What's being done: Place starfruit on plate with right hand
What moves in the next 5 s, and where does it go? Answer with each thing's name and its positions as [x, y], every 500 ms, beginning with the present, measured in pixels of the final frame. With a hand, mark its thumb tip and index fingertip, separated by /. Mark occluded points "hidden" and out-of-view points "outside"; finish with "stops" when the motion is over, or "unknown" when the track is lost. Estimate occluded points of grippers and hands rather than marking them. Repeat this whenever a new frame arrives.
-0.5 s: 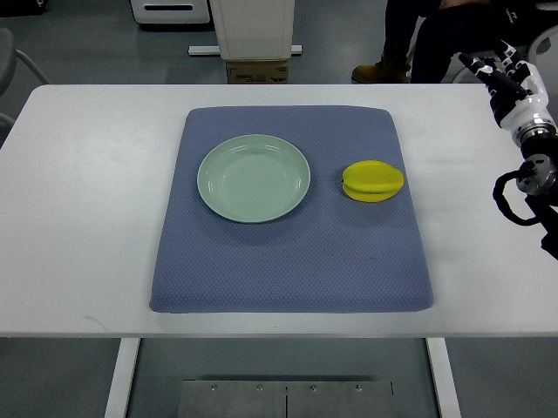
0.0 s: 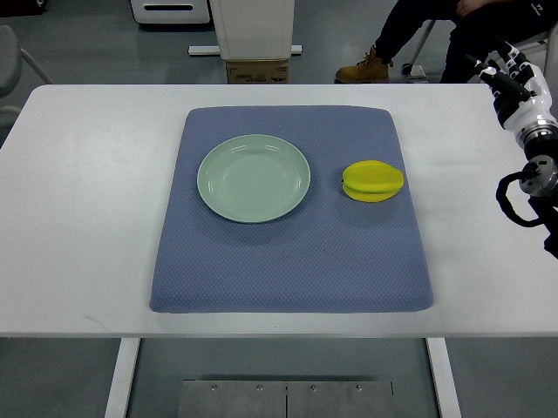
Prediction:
yellow starfruit: [372, 181] [372, 181] [372, 181] [372, 181] [372, 181] [372, 181] [372, 181] [372, 181] [371, 182] [367, 185] [363, 171]
right robot hand: [481, 75]/[466, 57] [478, 93]/[462, 75] [474, 111]/[458, 94] [470, 110]/[452, 94] [438, 119]/[424, 96] [394, 157]/[402, 107] [381, 194]/[378, 144] [377, 201]/[374, 152] [372, 203]/[370, 158] [362, 198]/[361, 162] [356, 183]/[355, 149]

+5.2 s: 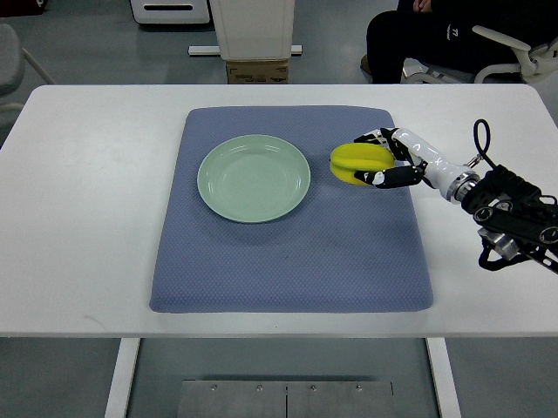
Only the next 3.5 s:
yellow starfruit: [362, 164] [334, 150] [299, 143] [266, 157] [272, 170] [277, 185] stops
right robot hand: [355, 175]/[353, 142] [328, 161]/[324, 127] [294, 155]/[289, 120] [261, 168]/[255, 134] [263, 168]/[257, 127] [285, 150]/[286, 105] [337, 118]/[351, 83] [446, 111]/[426, 93]

